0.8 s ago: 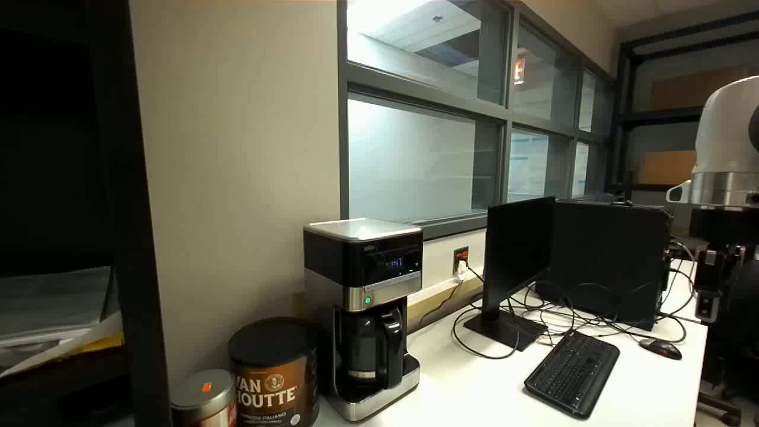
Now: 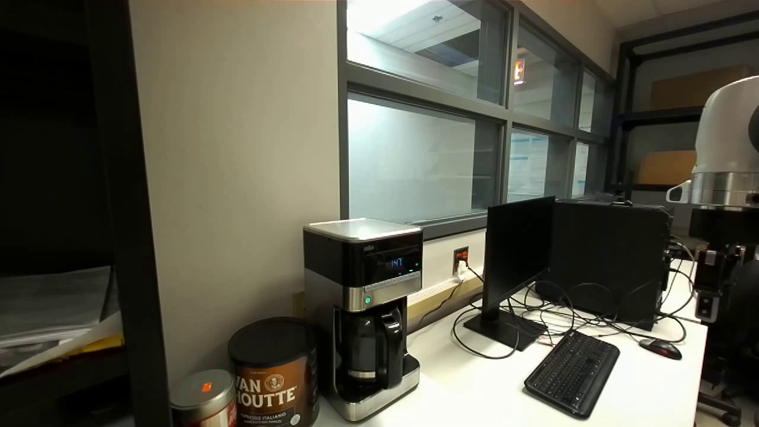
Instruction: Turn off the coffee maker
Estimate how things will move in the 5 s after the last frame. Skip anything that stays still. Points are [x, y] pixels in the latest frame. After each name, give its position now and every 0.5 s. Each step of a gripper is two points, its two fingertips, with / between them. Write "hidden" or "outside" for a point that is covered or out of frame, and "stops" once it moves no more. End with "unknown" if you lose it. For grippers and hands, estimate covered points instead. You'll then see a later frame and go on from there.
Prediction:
gripper: [720, 308]/[706, 320] [698, 312]/[686, 325] [643, 324]/[633, 346] [577, 324]/[566, 357] [526, 312]/[516, 350] [479, 309]/[475, 326] [444, 311]/[444, 312] [415, 303]/[414, 303] [394, 302]/[394, 302] [379, 302]/[379, 303] [374, 303]/[374, 303]

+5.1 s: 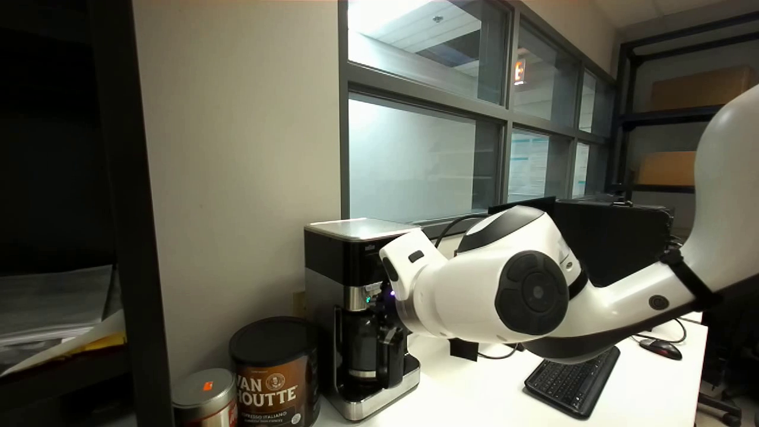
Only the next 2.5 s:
gripper: [373, 302]/[373, 303] [371, 300]/[371, 301] [371, 303]/[370, 304] [379, 314]/[379, 315] [389, 319]/[389, 319] [398, 321]/[398, 323]

